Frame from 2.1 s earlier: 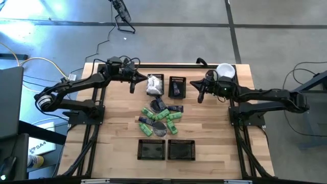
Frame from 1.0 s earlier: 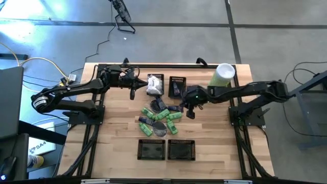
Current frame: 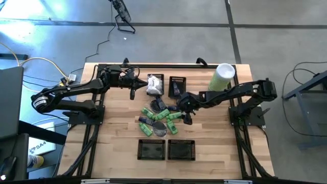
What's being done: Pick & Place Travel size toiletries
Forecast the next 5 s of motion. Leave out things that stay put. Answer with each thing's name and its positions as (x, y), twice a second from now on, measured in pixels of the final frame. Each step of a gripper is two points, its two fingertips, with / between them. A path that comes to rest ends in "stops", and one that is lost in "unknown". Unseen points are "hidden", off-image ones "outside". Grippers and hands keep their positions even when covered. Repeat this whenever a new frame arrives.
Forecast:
small green bottle: (174, 116) (174, 116) (174, 116) (174, 116) (174, 116) (174, 116) (174, 116) (174, 117) (174, 115) (171, 105) (168, 95)
robot's right gripper: (177, 118)/(177, 110) (177, 116)/(177, 109) (177, 112)/(177, 105) (178, 117)/(177, 110) (177, 117)/(177, 110) (176, 121)/(175, 114) (175, 121)/(175, 114) (175, 121)/(175, 116) (175, 119)/(174, 114) (170, 107)/(170, 101) (168, 96)/(169, 91)

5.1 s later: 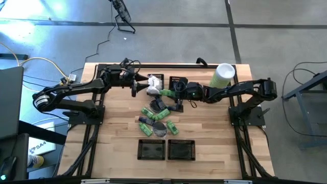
robot's left gripper: (149, 78)/(150, 85) (150, 79)/(151, 85) (155, 84)/(155, 91) (157, 83)/(157, 91) (161, 87)/(160, 95) (161, 86)/(161, 94) stops

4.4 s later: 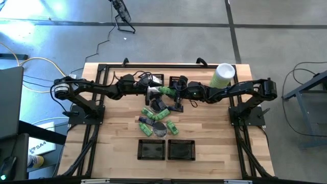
small green bottle: (167, 91) (167, 91) (167, 91) (167, 91) (167, 91) (167, 91) (167, 91) (164, 105) (159, 122) (154, 140) (152, 145)
robot's left gripper: (163, 85)/(163, 93) (163, 85)/(163, 93) (162, 86)/(162, 93) (162, 87)/(162, 92) (162, 88)/(162, 91) (162, 88)/(162, 91) (162, 88)/(162, 91) (160, 93)/(160, 95) (158, 118)/(158, 121) (150, 136)/(150, 139) (148, 141)/(148, 144)
robot's right gripper: (166, 94)/(168, 88) (166, 94)/(168, 88) (166, 94)/(168, 88) (166, 94)/(168, 88) (166, 94)/(168, 88) (166, 95)/(167, 89) (169, 96)/(171, 86) (180, 96)/(182, 86) (181, 96)/(183, 87) (182, 102)/(183, 93) (181, 102)/(183, 93)

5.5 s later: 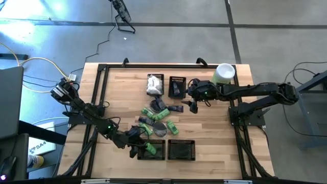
robot's left gripper: (147, 144)/(148, 147) (146, 143)/(147, 148) (152, 134)/(152, 140) (157, 107)/(158, 111) (159, 94)/(160, 96) (158, 86)/(158, 87) (158, 89)/(159, 90) (159, 93)/(160, 95) (160, 93)/(160, 95) (157, 95)/(158, 96) (156, 97)/(156, 97)
robot's right gripper: (182, 102)/(183, 93) (182, 102)/(184, 93) (182, 102)/(183, 93) (182, 102)/(183, 93) (180, 100)/(181, 91) (179, 92)/(181, 83) (178, 90)/(181, 82) (177, 94)/(179, 85) (177, 94)/(179, 85) (178, 93)/(179, 86) (172, 95)/(173, 89)

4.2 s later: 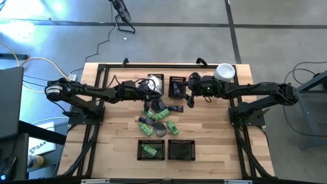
robot's right gripper: (178, 94)/(180, 85) (178, 93)/(179, 87) (171, 98)/(172, 93) (171, 103)/(172, 98) (172, 104)/(173, 99) (173, 104)/(173, 97) (177, 108)/(178, 101) (176, 109)/(176, 102) (172, 112)/(172, 105) stops

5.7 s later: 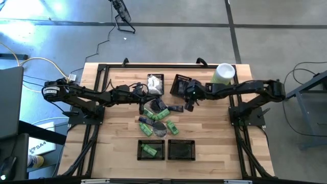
robot's right gripper: (182, 98)/(184, 95) (187, 89)/(187, 89) (185, 86)/(185, 86) (192, 84)/(192, 84) (191, 82)/(191, 82) (193, 77)/(193, 77) (182, 92)/(182, 92) (174, 103)/(174, 103) (169, 107)/(169, 107) (169, 113)/(169, 106) (170, 110)/(170, 104)

